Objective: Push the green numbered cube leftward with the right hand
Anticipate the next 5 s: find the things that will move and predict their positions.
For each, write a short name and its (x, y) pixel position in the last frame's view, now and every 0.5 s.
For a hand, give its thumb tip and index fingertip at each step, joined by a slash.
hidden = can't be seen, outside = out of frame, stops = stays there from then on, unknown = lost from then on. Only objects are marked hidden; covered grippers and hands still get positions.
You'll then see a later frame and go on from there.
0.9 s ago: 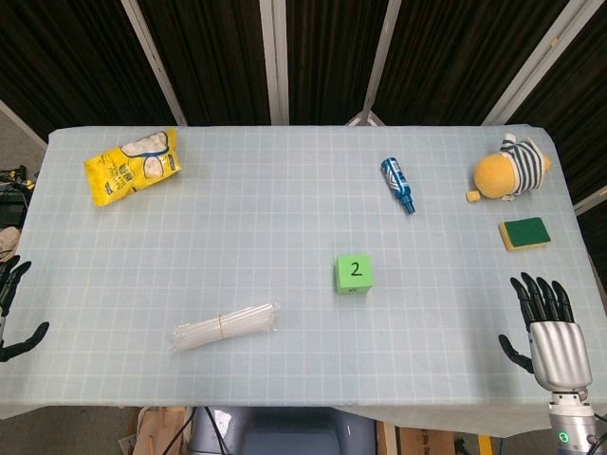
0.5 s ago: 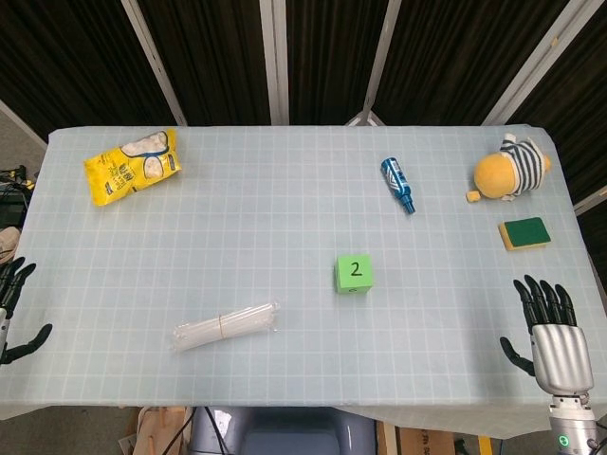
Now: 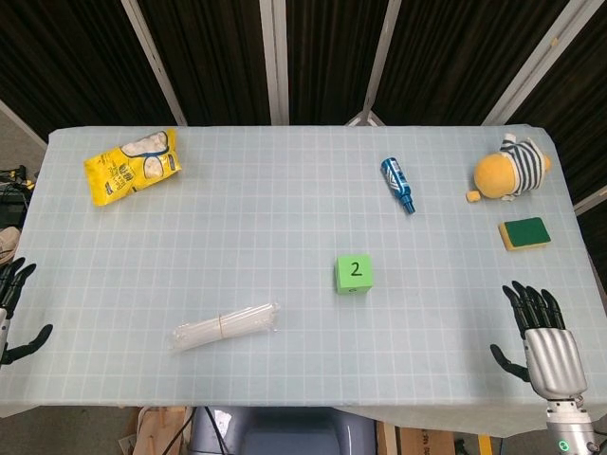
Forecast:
green numbered cube: (354, 274) (354, 274) (354, 274) (354, 274) (354, 274) (354, 275) (354, 276) (356, 281) (355, 288) (355, 289) (347, 296)
right robot hand: (492, 346)/(504, 286) (462, 319)/(464, 264) (413, 272)/(396, 238) (383, 269)/(367, 241) (381, 270)/(368, 246) (379, 272)/(367, 251) (378, 275)/(367, 257) (383, 282)/(372, 265) (386, 291)/(373, 274) (394, 300)/(380, 285) (387, 316)/(371, 301)

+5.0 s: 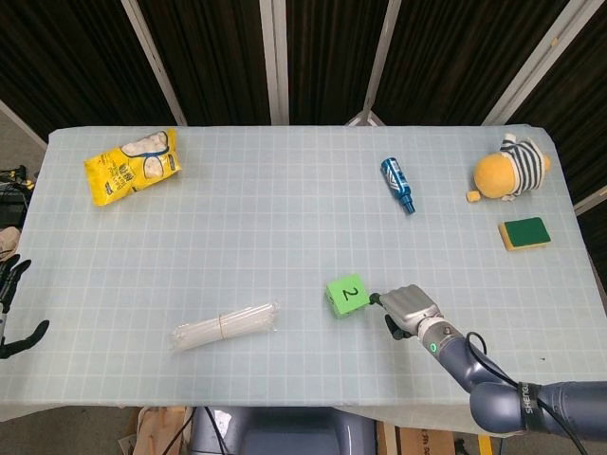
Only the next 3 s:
green numbered cube: (347, 296) (335, 299) (325, 301) (318, 300) stops
right robot hand: (387, 316)/(371, 301) (369, 326)/(351, 313) (352, 333)/(333, 321) (334, 332)/(316, 321) (322, 330)/(303, 318) (339, 334)/(321, 323) (398, 330)/(378, 324)

